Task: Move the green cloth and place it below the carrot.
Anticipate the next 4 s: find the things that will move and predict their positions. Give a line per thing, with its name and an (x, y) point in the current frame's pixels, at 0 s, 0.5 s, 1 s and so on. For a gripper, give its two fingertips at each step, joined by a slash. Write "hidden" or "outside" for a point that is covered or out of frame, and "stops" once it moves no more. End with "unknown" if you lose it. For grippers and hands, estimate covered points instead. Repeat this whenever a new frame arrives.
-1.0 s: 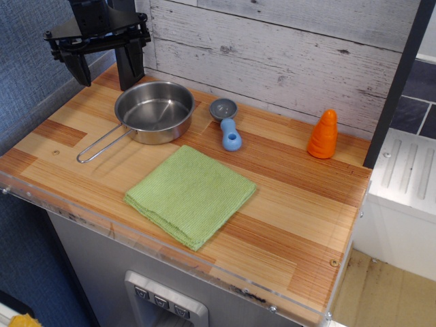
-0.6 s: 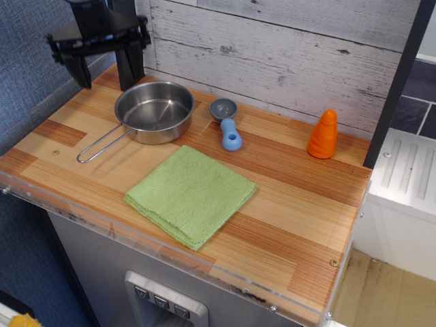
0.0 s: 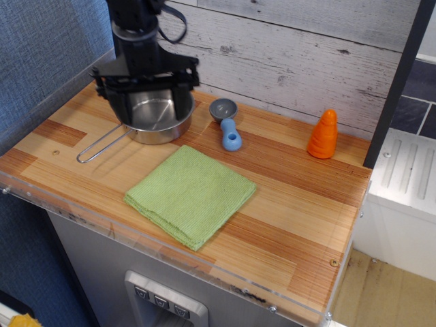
green cloth: (190, 196) (190, 196) (190, 196) (200, 195) (247, 195) (295, 200) (300, 203) (294, 206) (294, 206)
black robot gripper: (127, 124)/(181, 120) (150, 165)/(203, 165) (161, 193)/(211, 197) (171, 192)/(221, 197) (218, 189)/(268, 196) (265, 191)/(316, 201) (269, 188)/(322, 197) (260, 169)/(317, 175) (254, 134)/(313, 139)

